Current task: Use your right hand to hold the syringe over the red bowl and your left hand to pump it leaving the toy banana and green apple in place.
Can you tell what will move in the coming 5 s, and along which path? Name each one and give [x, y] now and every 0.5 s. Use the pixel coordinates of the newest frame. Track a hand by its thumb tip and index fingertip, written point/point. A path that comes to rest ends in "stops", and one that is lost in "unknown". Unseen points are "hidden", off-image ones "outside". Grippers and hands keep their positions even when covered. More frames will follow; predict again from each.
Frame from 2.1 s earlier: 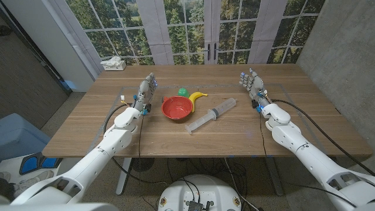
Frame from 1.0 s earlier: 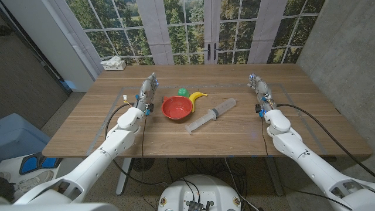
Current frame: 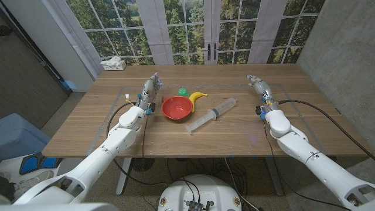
right robot hand: [248, 84]/[247, 76] [245, 79]/[247, 75] [241, 80]/[245, 74] [239, 83]/[242, 75] [237, 87]/[238, 77] [233, 90]/[232, 80] [228, 94]/[228, 83] [225, 97]/[225, 86] [225, 99]/[223, 89] [224, 102]/[222, 91] [224, 104]/[222, 94]

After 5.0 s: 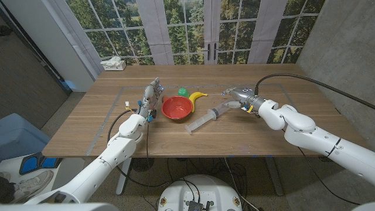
large clear plastic syringe: [212, 115] [212, 115] [212, 115] [212, 115] [212, 115] [211, 115] [210, 114] [209, 112] [210, 105] [209, 99] [208, 93]
right robot hand: [224, 104]/[222, 94] [223, 106]/[222, 96] [225, 109]/[220, 98] [226, 111]/[219, 100] [225, 113]/[218, 102] [225, 113]/[218, 103] [226, 114]/[218, 104] [226, 113]/[220, 102] [227, 109]/[222, 98] [226, 105]/[223, 94] [224, 102]/[222, 89]

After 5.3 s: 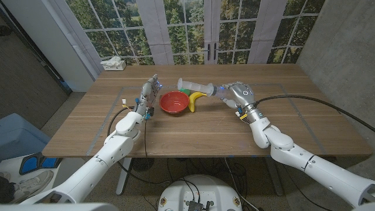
large clear plastic syringe: [207, 90] [202, 87] [196, 85] [190, 83] [184, 81] [178, 79] [173, 76] [169, 74] [163, 72] [158, 72] [152, 73]
left robot hand: [153, 79]/[156, 74] [149, 79]/[152, 74] [144, 79]/[148, 73] [141, 79]/[145, 73] [137, 79]/[141, 74] [134, 80]/[138, 74] [132, 80]/[136, 74] [130, 80]/[134, 74] [129, 79]/[132, 73] [129, 77]/[130, 71] [128, 76]/[127, 69]
right robot hand: [223, 100]/[221, 87] [217, 98]/[216, 86] [211, 97]/[212, 84] [205, 96]/[206, 83] [200, 95]/[200, 81] [194, 94]/[194, 80] [190, 93]/[190, 78] [185, 90]/[186, 76] [179, 89]/[181, 75] [174, 89]/[176, 75] [169, 89]/[171, 76]

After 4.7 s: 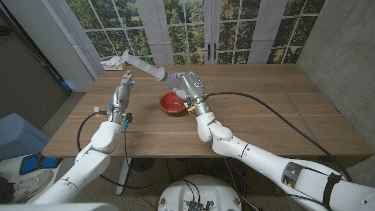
large clear plastic syringe: [156, 72] [150, 74] [144, 76] [143, 76] [146, 76] [149, 77] [149, 78] [148, 82] [148, 87] stops
left robot hand: [129, 77]/[129, 70] [127, 75]/[126, 68] [125, 74]/[122, 65] [123, 75]/[117, 61] [124, 76]/[114, 60] [120, 73]/[105, 57] [120, 67]/[102, 51] [123, 58]/[103, 40] [125, 50]/[102, 31] [118, 47]/[96, 31] [116, 47]/[95, 35]
right robot hand: [172, 88]/[174, 74] [167, 90]/[168, 76] [162, 92]/[162, 78] [160, 92]/[161, 79] [162, 91]/[162, 79] [164, 91]/[164, 80] [164, 92]/[164, 80] [163, 95]/[163, 83] [163, 98]/[163, 87] stops

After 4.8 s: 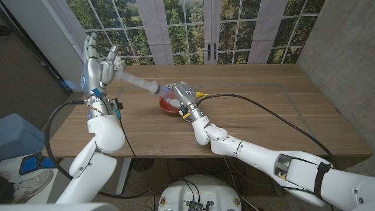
left robot hand: [115, 47]/[94, 33] [117, 48]/[97, 36] [119, 50]/[98, 39] [120, 52]/[99, 41] [121, 54]/[102, 42] [123, 55]/[104, 44] [126, 55]/[108, 44] [130, 57]/[112, 47] [134, 60]/[117, 51] [136, 62]/[120, 53] [138, 64]/[122, 55]
right robot hand: [165, 99]/[165, 87] [163, 101]/[163, 88] [161, 101]/[161, 88] [160, 100]/[160, 87] [159, 100]/[158, 87] [157, 101]/[156, 88] [153, 99]/[154, 86] [150, 98]/[151, 84] [148, 97]/[148, 83] stops

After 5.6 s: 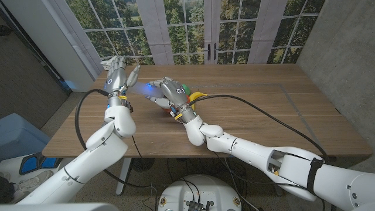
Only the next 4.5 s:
large clear plastic syringe: [146, 89] [147, 89] [149, 89] [150, 88] [152, 86] [161, 82] [168, 78] [176, 76] [184, 75] [189, 75]
left robot hand: [139, 66]/[124, 57] [141, 64]/[126, 54] [143, 62]/[128, 52] [142, 59]/[128, 48] [140, 55]/[127, 43] [137, 52]/[125, 41] [134, 50]/[125, 39] [134, 51]/[127, 39] [135, 51]/[129, 40] [135, 52]/[130, 40]
right robot hand: [146, 97]/[147, 84] [148, 97]/[148, 84] [149, 97]/[149, 84] [151, 96]/[152, 83] [155, 94]/[155, 81] [161, 89]/[163, 76] [168, 85]/[170, 73] [175, 83]/[178, 71] [183, 82]/[187, 71] [189, 82]/[193, 72]

